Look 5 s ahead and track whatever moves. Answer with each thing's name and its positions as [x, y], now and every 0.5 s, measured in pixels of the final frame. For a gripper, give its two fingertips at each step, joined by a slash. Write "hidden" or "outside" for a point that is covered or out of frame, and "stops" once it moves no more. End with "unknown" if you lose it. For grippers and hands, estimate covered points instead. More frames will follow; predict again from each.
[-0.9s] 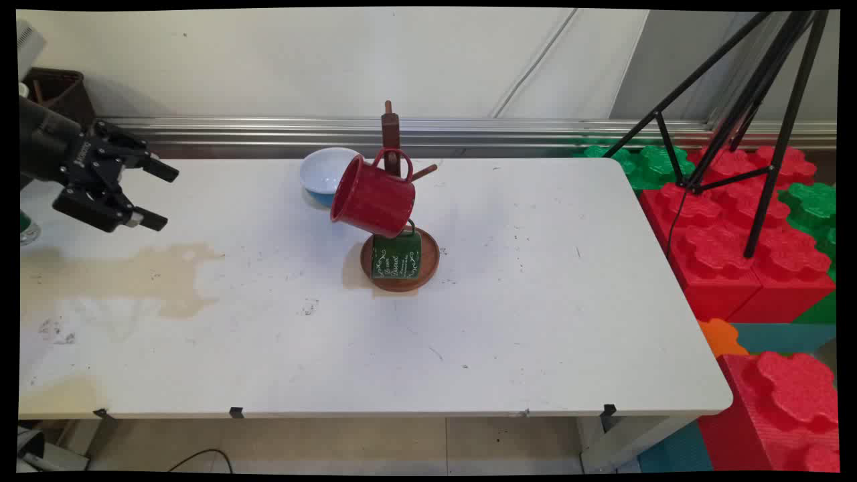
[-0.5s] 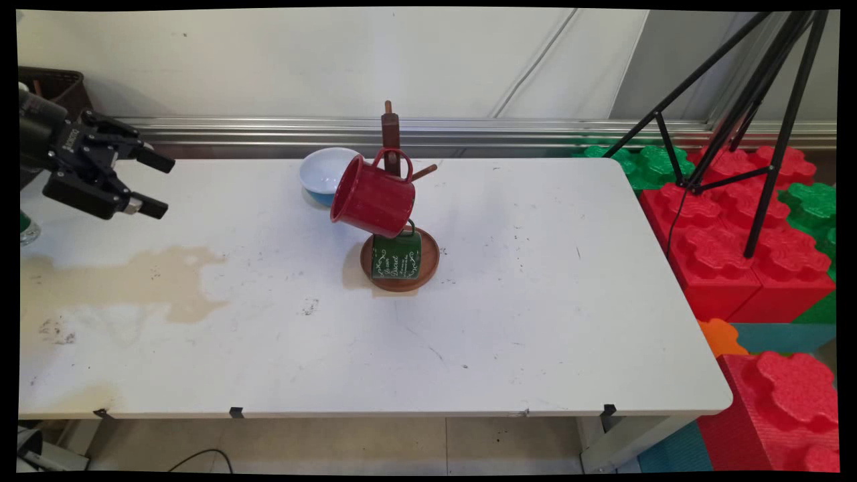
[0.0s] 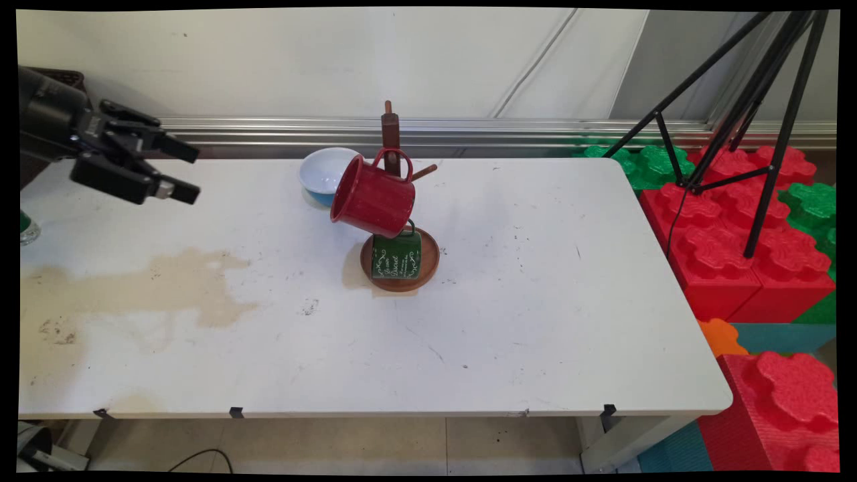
black robot gripper: [197, 195]/[197, 154] [258, 197]/[251, 159] [319, 198]/[305, 165] [342, 209]/[328, 176] [366, 219]/[351, 187] [389, 229]/[373, 197] [392, 224]/[380, 204] [391, 220]/[384, 209] [386, 216]/[383, 209] [381, 211]/[378, 203] [375, 219]/[373, 210]

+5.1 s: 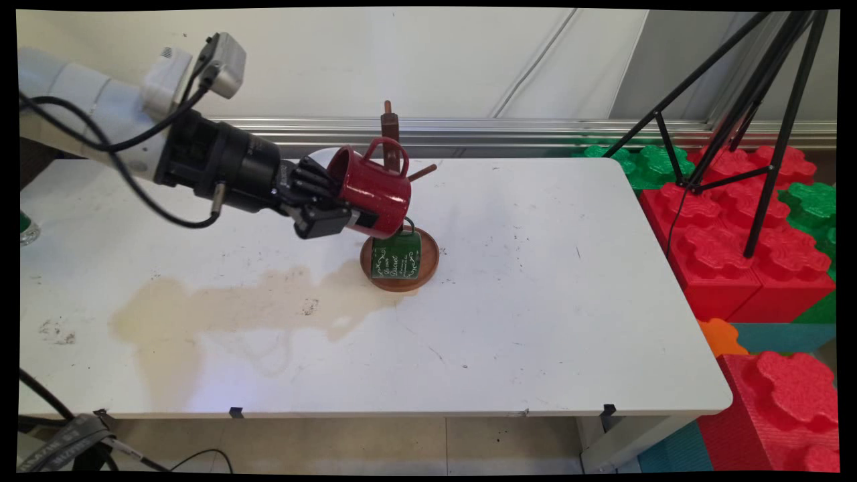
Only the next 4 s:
red mug: [370, 191] [351, 214] [285, 211] [239, 197] [239, 187] [240, 192] [246, 205] [248, 212] [250, 218]
black robot gripper: [374, 221]/[372, 212] [347, 249]/[347, 238] [279, 244]/[281, 234] [233, 228]/[236, 218] [234, 215]/[236, 207] [236, 216]/[237, 208] [241, 226]/[241, 218] [241, 235]/[242, 227] [242, 240]/[244, 232]

